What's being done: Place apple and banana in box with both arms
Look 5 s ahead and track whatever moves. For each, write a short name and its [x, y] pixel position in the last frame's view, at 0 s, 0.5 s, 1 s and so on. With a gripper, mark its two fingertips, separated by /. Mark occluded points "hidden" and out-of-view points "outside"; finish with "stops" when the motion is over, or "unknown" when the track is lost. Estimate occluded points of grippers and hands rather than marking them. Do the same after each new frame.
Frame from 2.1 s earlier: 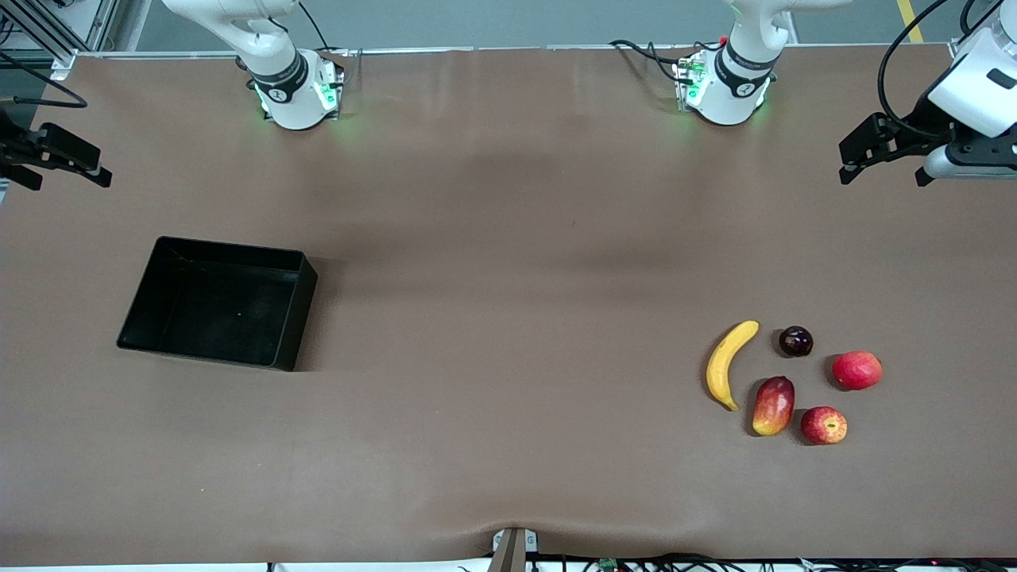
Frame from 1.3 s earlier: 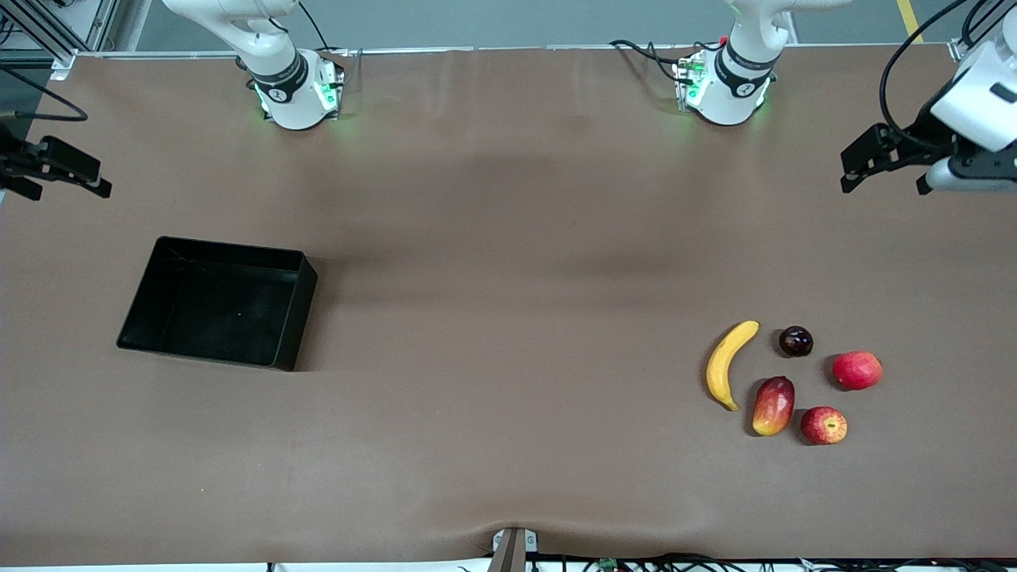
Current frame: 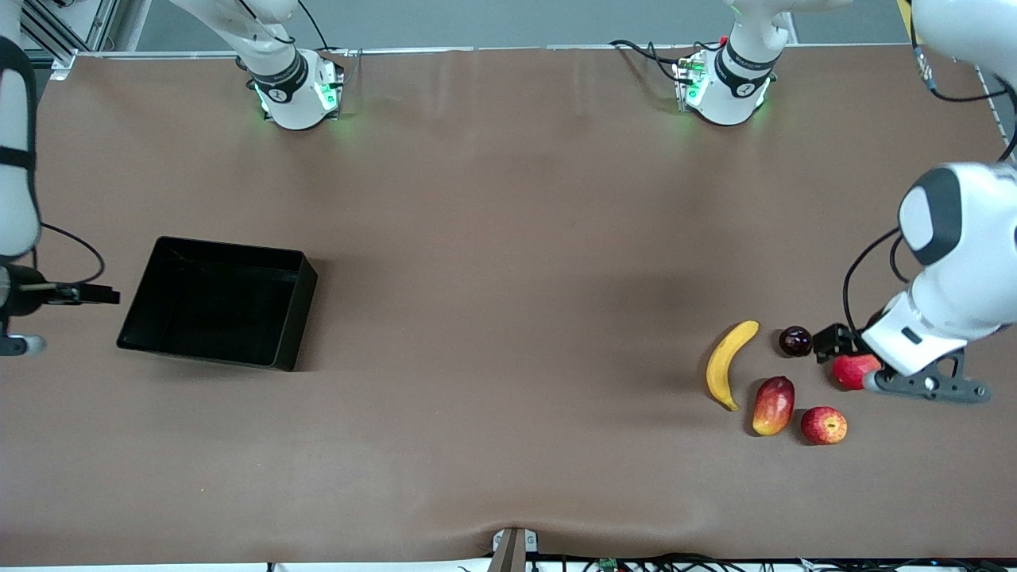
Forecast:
black box: [218, 302] [218, 302] [223, 298] [228, 294] [235, 291] [275, 291] [370, 286] [463, 276] [523, 277] [539, 281] [539, 281]
red-yellow apple: [823, 426] [823, 426] [823, 426] [823, 426] [823, 426] [824, 428] [838, 440] [838, 407] [791, 349] [728, 295] [650, 265]
robot's left gripper: [821, 361]/[880, 368] [822, 391]/[878, 407] [823, 410]/[875, 432] [807, 420]/[856, 441] [805, 422]/[846, 438] [807, 426]/[841, 439] [823, 440]/[860, 454] [822, 405]/[860, 418] [783, 347]/[820, 358] [712, 292]/[748, 299] [633, 263]/[667, 270]
robot's right gripper: [64, 304]/[114, 303] [95, 306]/[140, 306] [122, 304]/[154, 304] [141, 303]/[144, 303] [153, 295]/[155, 295] [191, 302]/[194, 302] [292, 297]/[294, 297] [380, 284]/[383, 283] [448, 278]/[450, 278] [459, 282]/[473, 282] [396, 293]/[440, 298]

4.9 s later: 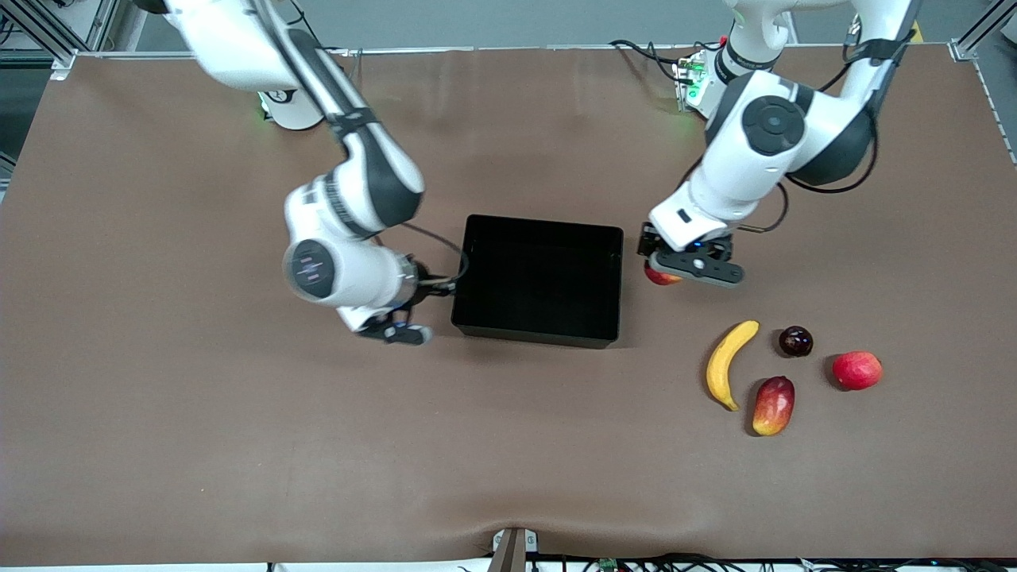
red-yellow apple: [664, 267] [603, 260] [579, 265] [575, 270] [575, 270] hidden hidden hidden hidden [575, 270] [575, 270]
robot's left gripper: [646, 265]/[680, 273] [583, 258]/[615, 262] [563, 266]/[593, 269] [560, 270]/[589, 274] [556, 271]/[593, 274] [557, 290]/[601, 292] [562, 311]/[609, 307] [646, 346]/[695, 344] [706, 359]/[753, 371] [700, 353]/[740, 370] [711, 361]/[727, 368]
robot's right gripper: [421, 288]/[460, 292] [306, 303]/[353, 314] [174, 301]/[226, 311] [59, 245]/[120, 249] [58, 178]/[120, 181] [46, 189]/[113, 191] stops

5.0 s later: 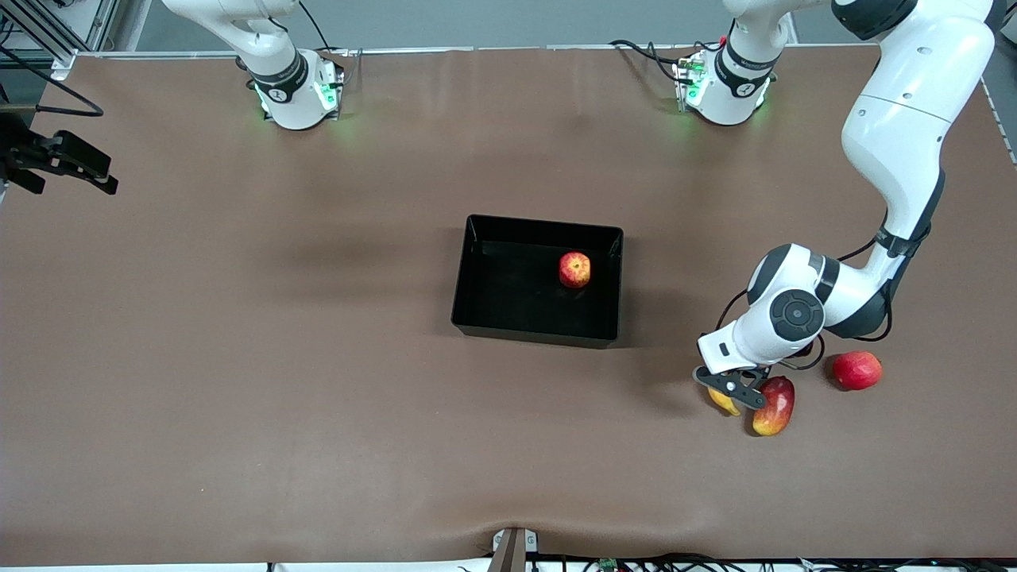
yellow banana: [728, 367] [701, 357] [613, 308] [556, 265] [533, 266] [517, 274] [521, 281] stops
robot's left gripper: [711, 361]/[726, 369] [682, 349]/[699, 357] [587, 300]/[605, 306] [535, 265]/[552, 269] [512, 267]/[528, 270] [496, 276]/[512, 279] [504, 283]/[519, 286] [497, 285]/[523, 289] [507, 301]/[555, 304] [605, 294]/[664, 291] [700, 299]/[764, 288]

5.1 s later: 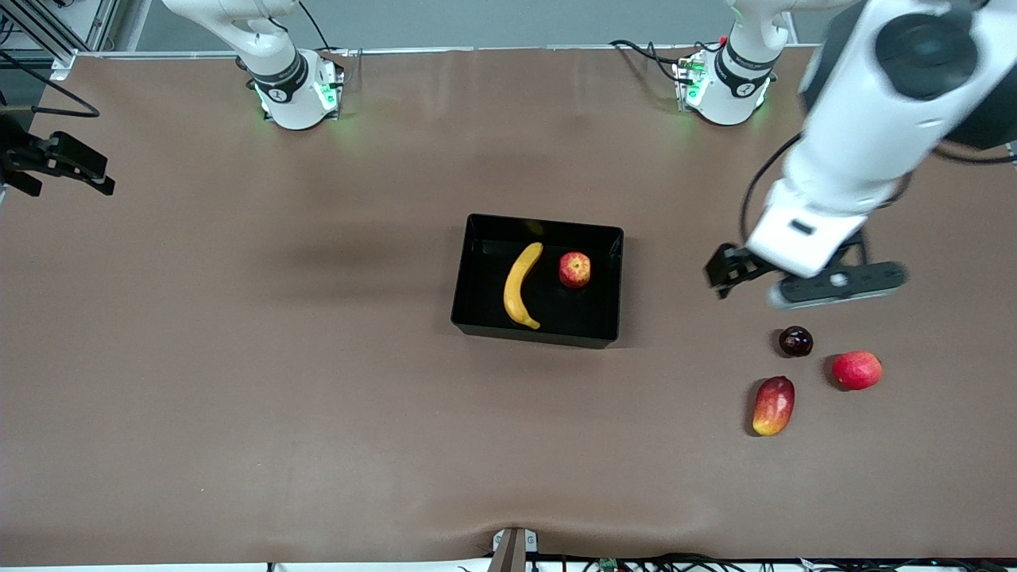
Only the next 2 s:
robot's left gripper: [720, 294]/[784, 284] [824, 246]/[894, 242] [843, 205]/[913, 201] [848, 194]/[918, 194] [847, 196]/[916, 196]

